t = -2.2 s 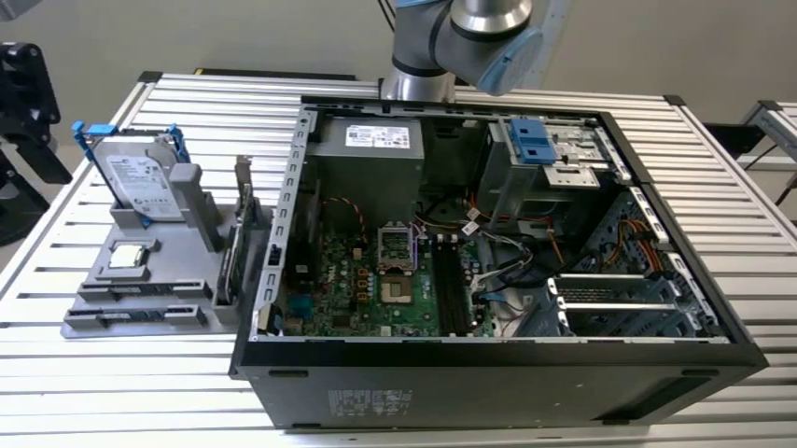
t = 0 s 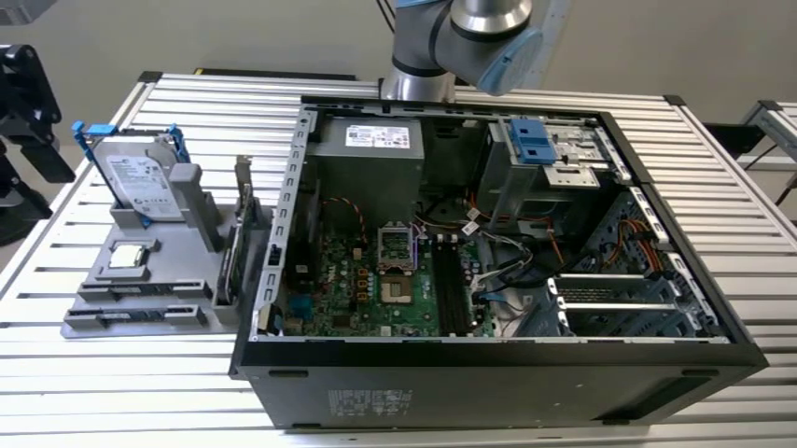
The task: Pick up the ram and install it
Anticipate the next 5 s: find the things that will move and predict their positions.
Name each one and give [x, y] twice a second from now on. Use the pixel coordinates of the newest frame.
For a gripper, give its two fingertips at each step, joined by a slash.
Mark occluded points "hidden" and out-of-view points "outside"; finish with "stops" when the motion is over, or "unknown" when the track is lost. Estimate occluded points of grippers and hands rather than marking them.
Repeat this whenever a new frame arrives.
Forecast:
gripper: [12, 230]/[64, 154] [13, 230]/[65, 154] [15, 234]/[66, 158] [17, 236]/[67, 161] [19, 239]/[69, 163] [22, 241]/[71, 166] [25, 244]/[73, 168] [27, 246]/[74, 171] [30, 249]/[76, 174] [33, 252]/[78, 177] [36, 255]/[81, 180]

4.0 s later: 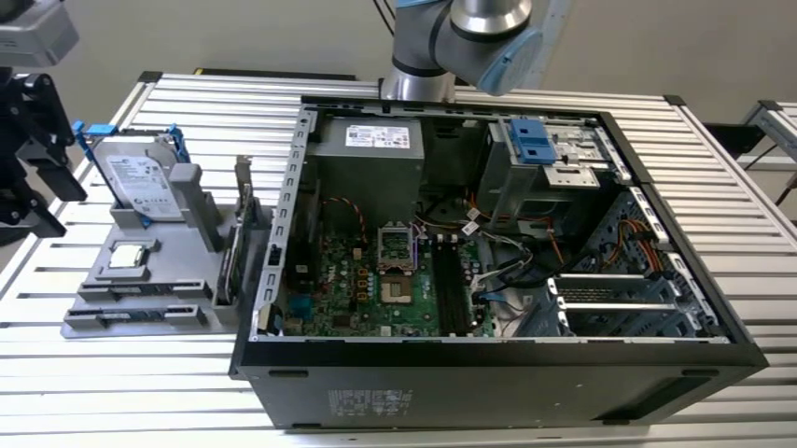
gripper: [30, 249]/[76, 174] [33, 252]/[78, 177] [36, 255]/[81, 180] [39, 257]/[83, 183] [41, 260]/[84, 186] [44, 263]/[86, 189] [46, 265]/[88, 191] [49, 268]/[90, 194] [51, 270]/[91, 197] [54, 273]/[93, 199] [56, 275]/[95, 202]

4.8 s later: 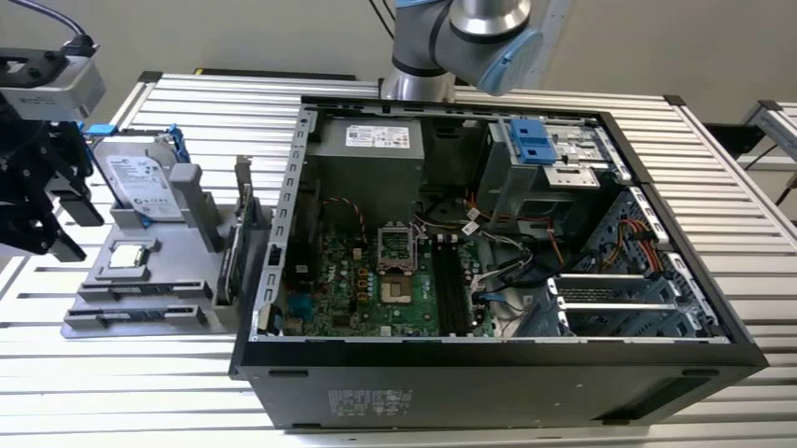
gripper: [55, 274]/[94, 201] [57, 277]/[96, 204] [60, 279]/[98, 206] [62, 282]/[99, 209] [65, 284]/[101, 212] [67, 287]/[103, 215] [69, 289]/[104, 217] [71, 292]/[106, 220] [74, 294]/[108, 223] stops

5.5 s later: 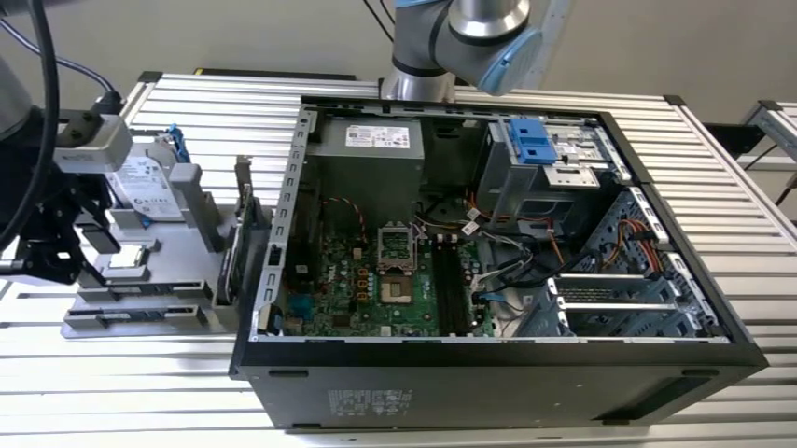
gripper: [79, 301]/[112, 230] [81, 303]/[113, 232] [83, 305]/[114, 234] [84, 306]/[115, 236] [86, 309]/[116, 238] [88, 311]/[118, 241] [90, 313]/[119, 243] [93, 316]/[121, 247] stops

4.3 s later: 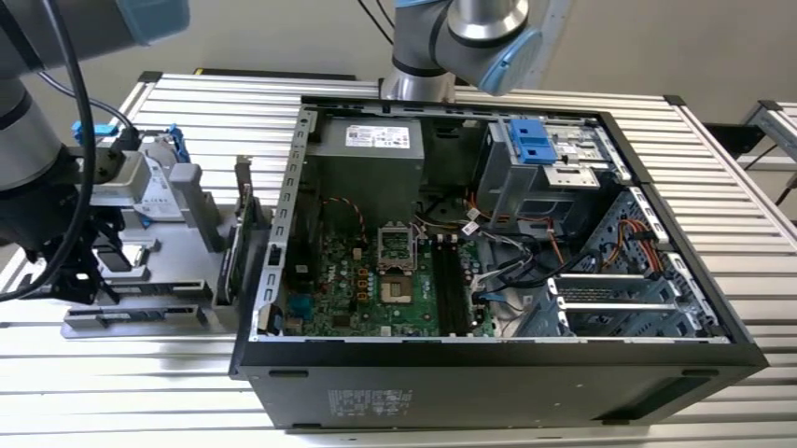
gripper: [96, 318]/[123, 249] [96, 318]/[123, 249] [97, 318]/[123, 249] [98, 321]/[125, 252] [100, 324]/[126, 255] [102, 326]/[128, 258] [104, 328]/[129, 260] [106, 330]/[131, 262] [108, 332]/[132, 264] [110, 335]/[134, 267] [113, 338]/[136, 270]

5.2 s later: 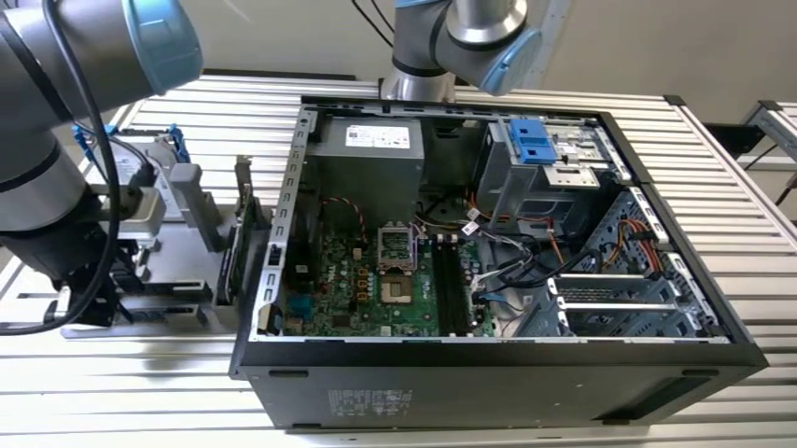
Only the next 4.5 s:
gripper: [113, 339]/[137, 271] [114, 342]/[137, 274] [115, 345]/[138, 278] [116, 348]/[139, 280] [116, 350]/[139, 282] [116, 350]/[139, 282] [133, 319]/[133, 319] stops

